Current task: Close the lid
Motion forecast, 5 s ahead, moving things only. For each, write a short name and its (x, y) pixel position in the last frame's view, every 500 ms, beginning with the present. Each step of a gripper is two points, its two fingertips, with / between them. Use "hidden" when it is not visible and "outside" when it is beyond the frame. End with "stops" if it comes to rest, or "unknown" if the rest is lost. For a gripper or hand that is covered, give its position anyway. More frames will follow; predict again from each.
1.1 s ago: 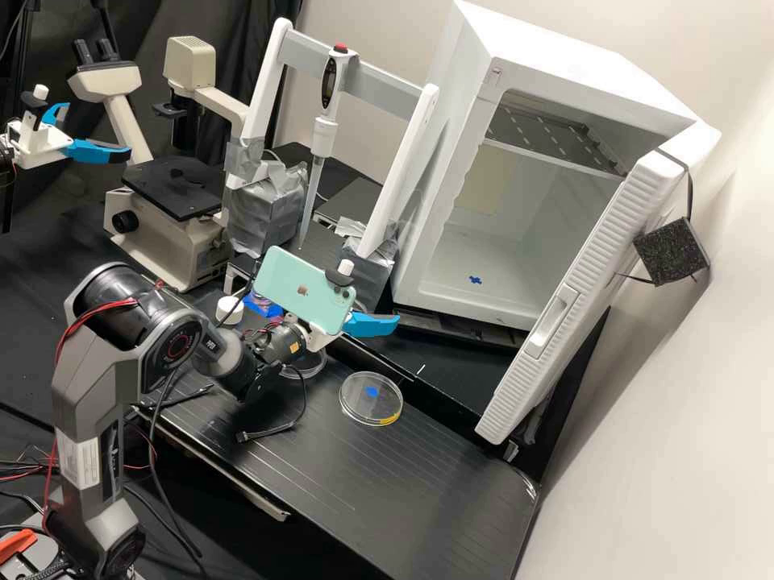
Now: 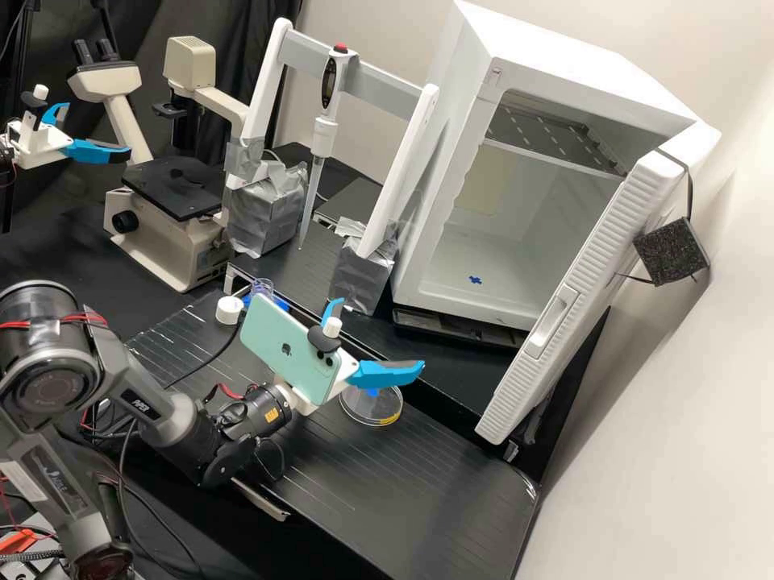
clear petri dish lid with blue mark: (370, 399) (370, 399) (370, 399) (370, 399) (370, 399) (371, 399) (375, 399) (378, 399) (379, 398) (369, 377) (316, 331)
robot's right gripper: (411, 369)/(339, 308) (416, 426)/(353, 356) (413, 434)/(350, 365) (408, 427)/(341, 361) (409, 430)/(343, 363) (412, 431)/(345, 366) (408, 420)/(360, 373) (408, 419)/(360, 372) (408, 419)/(360, 372) (398, 400)/(348, 347) (348, 345)/(288, 309)

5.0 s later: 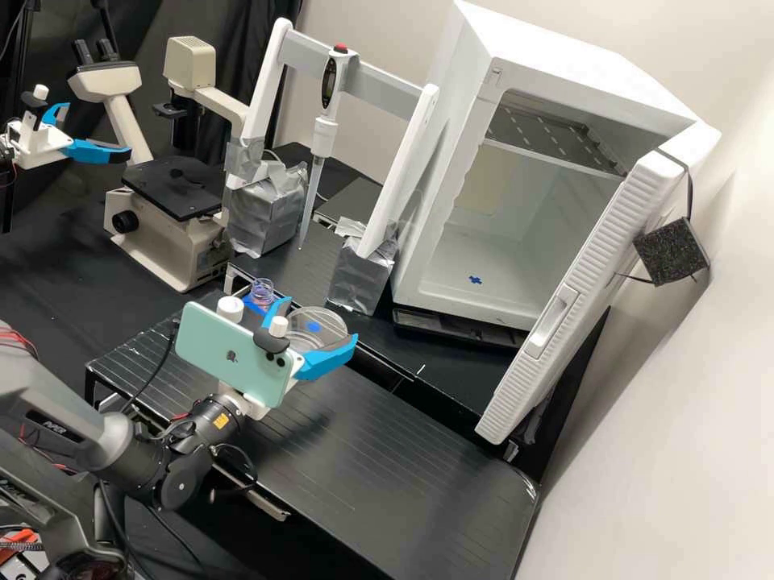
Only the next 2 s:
clear petri dish lid with blue mark: (316, 331) (307, 339) (299, 348) stops
robot's right gripper: (348, 345)/(288, 309) (320, 336)/(256, 312) (332, 351)/(270, 325) (342, 367)/(259, 327) (350, 365)/(266, 320)

